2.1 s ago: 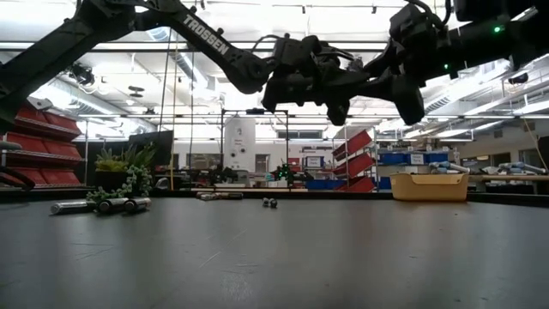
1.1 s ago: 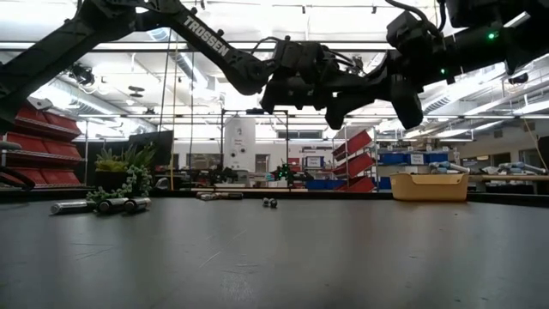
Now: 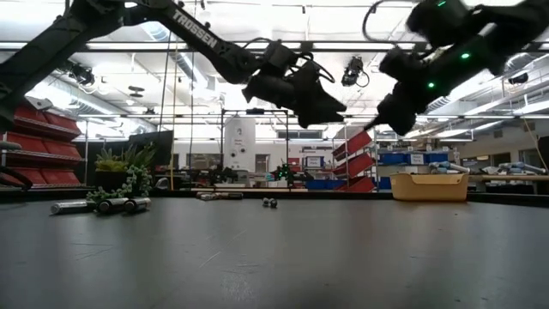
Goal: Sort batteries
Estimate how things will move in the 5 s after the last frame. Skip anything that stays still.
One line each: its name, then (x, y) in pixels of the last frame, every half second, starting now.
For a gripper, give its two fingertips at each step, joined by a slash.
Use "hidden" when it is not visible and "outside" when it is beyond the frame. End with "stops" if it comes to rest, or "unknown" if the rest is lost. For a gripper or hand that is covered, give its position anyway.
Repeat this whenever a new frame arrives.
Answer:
black cylindrical battery: (371, 125) (408, 161) hidden hidden hidden hidden hidden hidden hidden hidden hidden
black and copper battery: (232, 196) (232, 196) (232, 196) (232, 196) (232, 196) (232, 196) (232, 196) (232, 196) (230, 196) (234, 187) (258, 157)
black and silver battery: (207, 197) (207, 197) (207, 197) (207, 197) (207, 197) (207, 197) (207, 197) (207, 197) (204, 197) (195, 197) (190, 197)
left gripper: (344, 119)/(347, 108) (327, 136)/(333, 130) (316, 127)/(321, 122) (296, 110)/(298, 106) (243, 139)/(245, 136) (234, 169)/(238, 166) (235, 184)/(240, 183) (234, 191)/(239, 189) (229, 198)/(234, 196) (234, 189)/(238, 187) (260, 159)/(263, 156)
right gripper: (373, 125)/(375, 121) (406, 161)/(410, 159) (397, 153)/(400, 151) (370, 123)/(372, 119) (351, 114)/(347, 109) (332, 101)/(330, 92) (329, 110)/(326, 103) (327, 106)/(324, 98) (327, 104)/(324, 97) (327, 106)/(325, 99) (319, 116)/(320, 108)

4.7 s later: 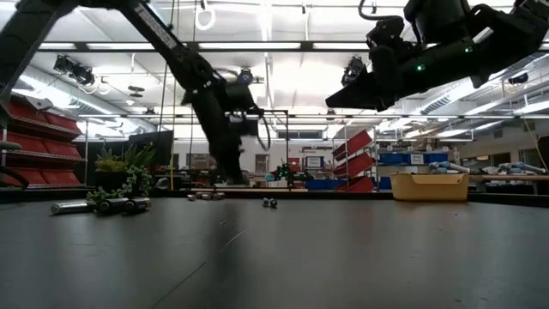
black and copper battery: (238, 181) (272, 141) (278, 136) (284, 131) (287, 128) (287, 130) (285, 131) (284, 133) (284, 137) (290, 142) (328, 149)
left gripper: (238, 183)/(241, 180) (274, 143)/(277, 139) (282, 140)/(285, 135) (289, 134)/(291, 129) (293, 130)/(294, 126) (292, 132)/(294, 127) (290, 134)/(292, 130) (290, 133)/(293, 128) (293, 130)/(297, 123) (294, 132)/(298, 123) (285, 153)/(288, 146)
right gripper: (328, 107)/(325, 100) (314, 121)/(317, 112) (293, 130)/(297, 117) (290, 131)/(293, 119) (291, 132)/(294, 122) (293, 134)/(294, 125) (292, 136)/(290, 124) (283, 134)/(284, 125) (285, 138)/(287, 131) (292, 142)/(294, 136) (329, 149)/(331, 144)

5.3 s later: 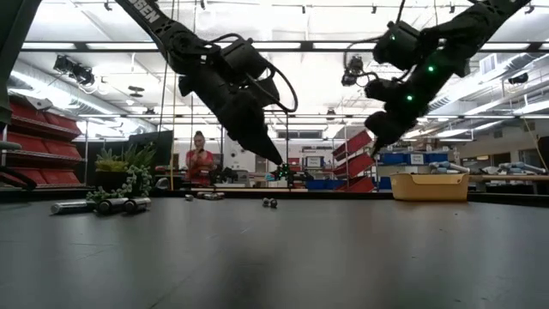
black and copper battery: (377, 149) (413, 167) hidden hidden hidden hidden hidden hidden hidden hidden hidden
black and copper battery: (212, 197) (212, 197) (212, 197) (212, 197) (214, 197) (217, 197) (229, 194) (251, 183) (266, 196) (264, 196) (259, 196)
black and silver battery: (189, 197) (189, 197) (189, 197) (189, 197) (188, 197) (184, 197) (171, 197) (164, 197) stops
black and silver battery: (202, 196) (202, 196) (202, 196) (202, 196) (202, 196) (196, 196) (175, 197) (170, 197) (173, 197) (178, 197) (180, 197)
left gripper: (280, 167)/(283, 162) (261, 136)/(263, 133) (226, 153)/(231, 150) (216, 178)/(223, 174) (218, 191)/(217, 187) (225, 199)/(215, 196) (237, 195)/(234, 192) (263, 168)/(267, 164) (275, 155)/(280, 151) (264, 178)/(271, 175) (258, 190)/(265, 188)
right gripper: (376, 149)/(379, 147) (411, 165)/(416, 163) (381, 146)/(386, 144) (322, 131)/(318, 125) (308, 119)/(304, 113) (307, 111)/(303, 105) (311, 116)/(307, 111) (320, 132)/(316, 127) (329, 138)/(324, 131) (329, 134)/(322, 127) (326, 127)/(320, 120)

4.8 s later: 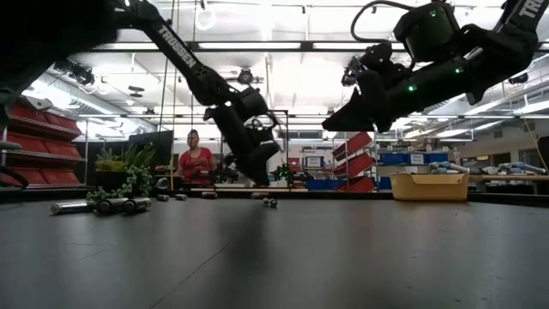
black and copper battery: (261, 196) (258, 196) (258, 196) (256, 196) (255, 196) (257, 196) (260, 196) (271, 192) (299, 170) (324, 149) (335, 143)
left gripper: (262, 186)/(269, 185) (254, 193)/(260, 192) (253, 195)/(259, 193) (249, 198)/(255, 195) (250, 199)/(255, 196) (253, 198)/(257, 196) (254, 198)/(258, 196) (263, 194)/(266, 191) (290, 173)/(293, 169) (316, 153)/(319, 150) (328, 147)/(331, 144)
right gripper: (327, 131)/(322, 124) (324, 122)/(319, 115) (324, 120)/(318, 112) (323, 116)/(318, 109) (323, 115)/(317, 107) (324, 122)/(319, 115) (327, 134)/(323, 129) (332, 149)/(327, 143) (336, 158)/(331, 151) (336, 159)/(333, 146) (335, 155)/(333, 141)

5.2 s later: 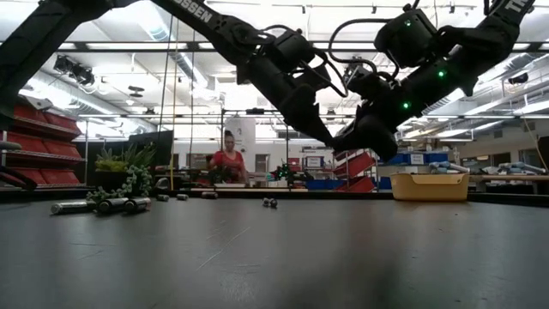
black and copper battery: (338, 142) (339, 144) (371, 154) hidden hidden hidden hidden hidden hidden hidden hidden
left gripper: (331, 147)/(334, 143) (330, 149)/(335, 144) (319, 131)/(323, 128) (271, 135)/(275, 131) (228, 142)/(232, 139) (212, 164)/(215, 162) (212, 181)/(215, 178) (210, 186)/(215, 183) (205, 192)/(212, 189) (204, 197)/(212, 195) (210, 192)/(218, 189)
right gripper: (335, 152)/(334, 141) (335, 154)/(335, 143) (370, 160)/(366, 152) (394, 166)/(397, 160) (402, 162)/(409, 158) (354, 129)/(352, 125) (337, 133)/(333, 127) (335, 144)/(331, 139) (333, 140)/(329, 134) (332, 140)/(329, 133) (334, 148)/(330, 142)

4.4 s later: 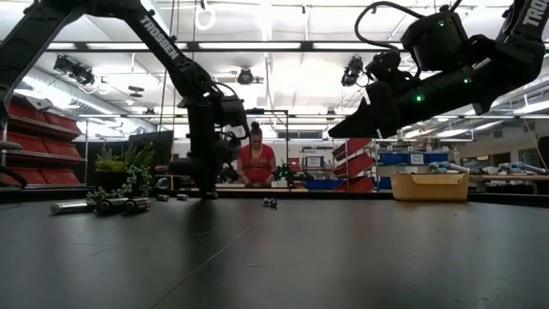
black and copper battery: (209, 196) (214, 191) (219, 186) (237, 178) (289, 156) (308, 143) (311, 142) (314, 143) (354, 154) (393, 165) hidden
left gripper: (203, 198)/(211, 196) (209, 193)/(217, 190) (215, 188)/(222, 185) (233, 180)/(241, 177) (285, 160)/(291, 154) (305, 146)/(310, 139) (308, 144)/(312, 137) (302, 154)/(307, 148) (273, 144)/(277, 139) (243, 134)/(247, 130) (214, 147)/(218, 144)
right gripper: (332, 138)/(329, 131) (334, 147)/(330, 140) (336, 155)/(332, 148) (334, 160)/(330, 153) (319, 156)/(316, 150) (311, 143)/(310, 136) (313, 142)/(312, 136) (316, 143)/(315, 138) (354, 154)/(355, 150) (391, 164)/(396, 161) (380, 153)/(382, 149)

